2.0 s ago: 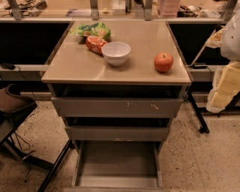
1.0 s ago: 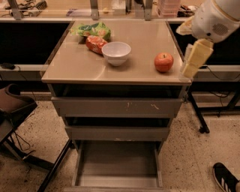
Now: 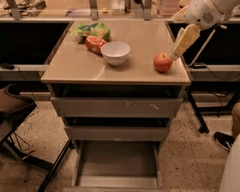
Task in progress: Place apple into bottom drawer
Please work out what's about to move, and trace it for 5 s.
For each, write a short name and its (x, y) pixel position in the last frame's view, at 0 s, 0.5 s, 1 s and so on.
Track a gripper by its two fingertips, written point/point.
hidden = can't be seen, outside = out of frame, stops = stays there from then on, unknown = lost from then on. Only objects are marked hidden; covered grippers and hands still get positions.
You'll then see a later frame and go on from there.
red apple: (164, 62) (164, 62) (164, 62) (164, 62) (164, 62) (163, 62) (162, 61) (175, 63) (194, 73) (201, 84) (192, 88)
robot gripper: (173, 58)/(172, 19) (168, 63)/(170, 32) (164, 69)/(169, 45) (165, 71)/(171, 49) (163, 70)/(167, 51) (161, 67)/(165, 54) (160, 66)/(164, 53) (174, 70)/(175, 54) (193, 81)/(192, 62) (200, 94)/(198, 72) (191, 97)/(189, 76)

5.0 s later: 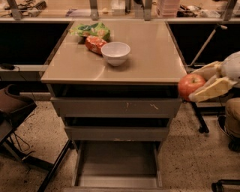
red apple: (192, 88) (168, 112) (144, 135) (144, 134) (146, 147) (150, 159) (154, 159) (149, 163) (145, 167) (138, 168) (135, 165)
robot gripper: (191, 97)/(189, 76) (166, 121)/(167, 101) (142, 145)/(144, 127) (141, 143)/(144, 125) (143, 156)/(146, 139) (146, 166)/(150, 151) (149, 164)/(155, 152) (145, 168)/(151, 156) (141, 172)/(146, 160) (135, 175)/(141, 162) (132, 171)/(137, 159)

